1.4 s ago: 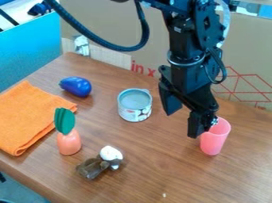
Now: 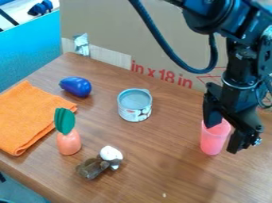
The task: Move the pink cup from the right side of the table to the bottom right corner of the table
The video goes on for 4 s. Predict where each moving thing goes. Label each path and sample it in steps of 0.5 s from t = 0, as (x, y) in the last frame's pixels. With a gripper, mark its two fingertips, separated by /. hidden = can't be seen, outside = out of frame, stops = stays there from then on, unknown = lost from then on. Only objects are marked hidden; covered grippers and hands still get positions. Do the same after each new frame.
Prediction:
pink plastic cup: (215, 136) (215, 136) (215, 136) (213, 126) (210, 116) (211, 135) (214, 172) (217, 201) (220, 201)
black robot gripper: (212, 126)/(232, 152) (215, 125)/(235, 150) (221, 126)/(236, 145) (219, 121)/(229, 135) (217, 116)/(222, 125) (218, 137)/(222, 141) (221, 173)/(226, 176) (221, 196)/(228, 201) (208, 164)/(226, 191)

